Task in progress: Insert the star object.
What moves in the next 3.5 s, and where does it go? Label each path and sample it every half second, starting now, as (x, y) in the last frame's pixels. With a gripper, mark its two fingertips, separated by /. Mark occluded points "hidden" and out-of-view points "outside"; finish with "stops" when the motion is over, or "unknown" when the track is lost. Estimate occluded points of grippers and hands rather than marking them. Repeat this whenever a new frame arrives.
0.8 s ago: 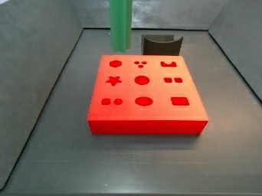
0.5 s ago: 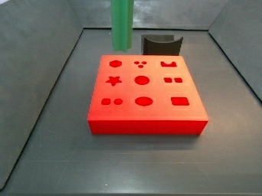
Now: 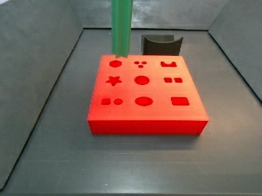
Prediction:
green star peg: (122, 16) (121, 27) (118, 32) (116, 36) (113, 45) (112, 54) (112, 63) (112, 68)
robot gripper: outside (113, 9)/(135, 6) (110, 15)/(130, 10) (107, 21)/(125, 14) (105, 32)/(121, 25) (104, 43)/(120, 36) (105, 53)/(120, 45) (105, 59)/(120, 51)

